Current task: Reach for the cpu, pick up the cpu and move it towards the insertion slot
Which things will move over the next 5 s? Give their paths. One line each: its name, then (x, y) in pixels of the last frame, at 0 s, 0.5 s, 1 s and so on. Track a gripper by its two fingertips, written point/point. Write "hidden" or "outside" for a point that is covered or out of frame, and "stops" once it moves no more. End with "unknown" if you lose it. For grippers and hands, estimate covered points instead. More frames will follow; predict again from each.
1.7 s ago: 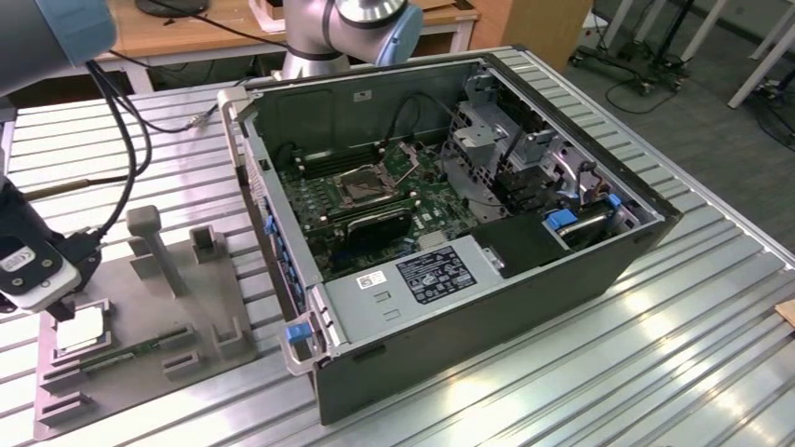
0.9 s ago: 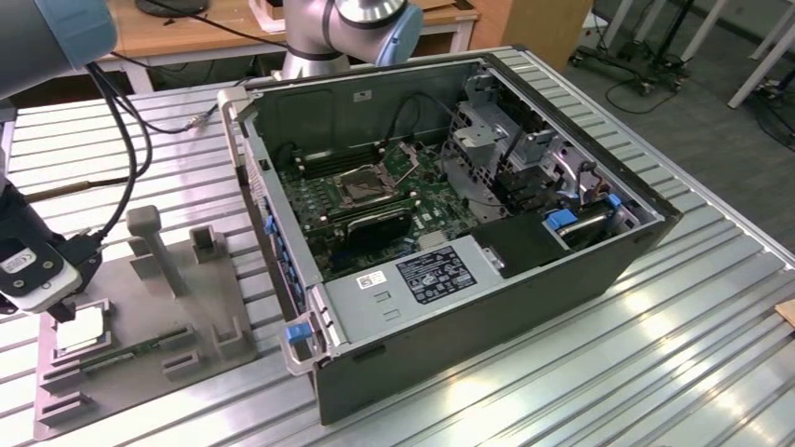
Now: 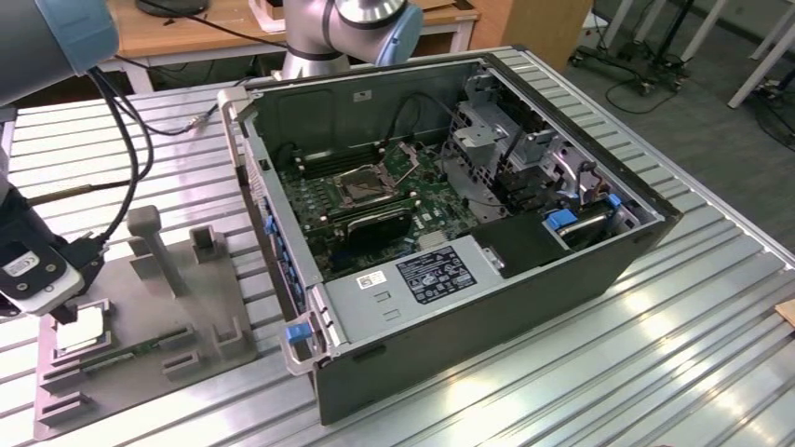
black two-finger gripper: (67, 322)/(72, 319) (69, 323)/(74, 321) (69, 324)/(74, 321) (70, 325)/(75, 322) (71, 325)/(76, 323) (71, 325)/(76, 323) (66, 327)/(80, 322) (59, 329)/(86, 320) (48, 332)/(96, 316) stops

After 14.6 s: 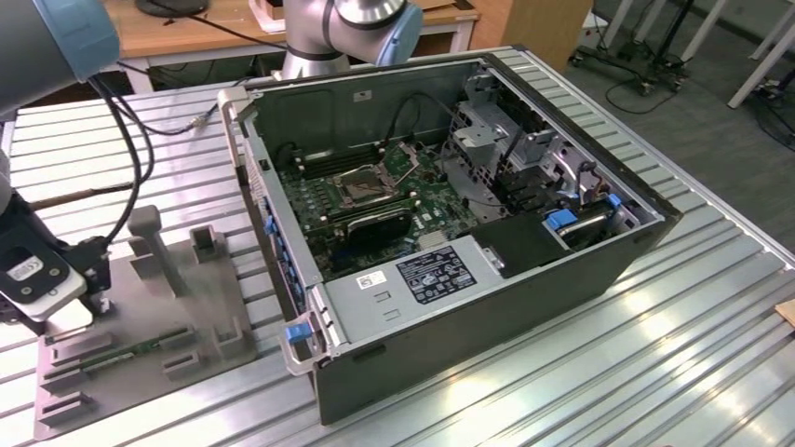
square silver CPU: (68, 317) (61, 309) (58, 307) (58, 307) (54, 303) (51, 299) (48, 297) (46, 295) stops
black two-finger gripper: (43, 330)/(93, 313) (36, 323)/(87, 307) (34, 320)/(84, 304) (34, 320)/(84, 304) (29, 317)/(82, 300) (25, 313)/(78, 297) (22, 311)/(76, 294) (20, 310)/(74, 293) stops

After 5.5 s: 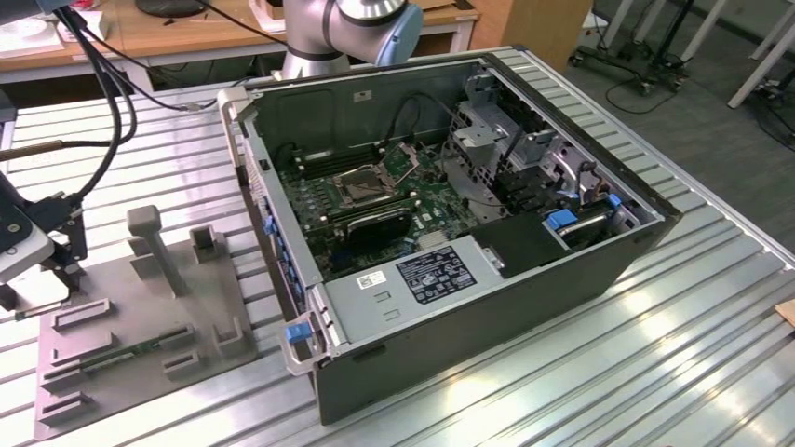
square silver CPU: (40, 289) (37, 287) (36, 285) (35, 284) (33, 283) (31, 281) (30, 279) (28, 278) (26, 275) stops
black two-finger gripper: (14, 304)/(70, 287) (12, 303)/(68, 285) (11, 301)/(67, 284) (10, 300)/(66, 283) (8, 299)/(65, 281) (6, 297)/(63, 280) (4, 296)/(62, 278) (2, 294)/(60, 276) stops

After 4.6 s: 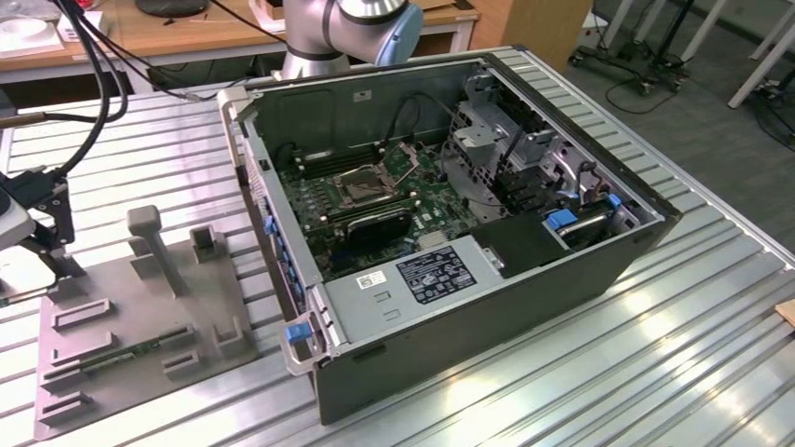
square silver CPU: (24, 273) (23, 272) (22, 272) (22, 271) (21, 271) (19, 269) (16, 266) (12, 263) stops

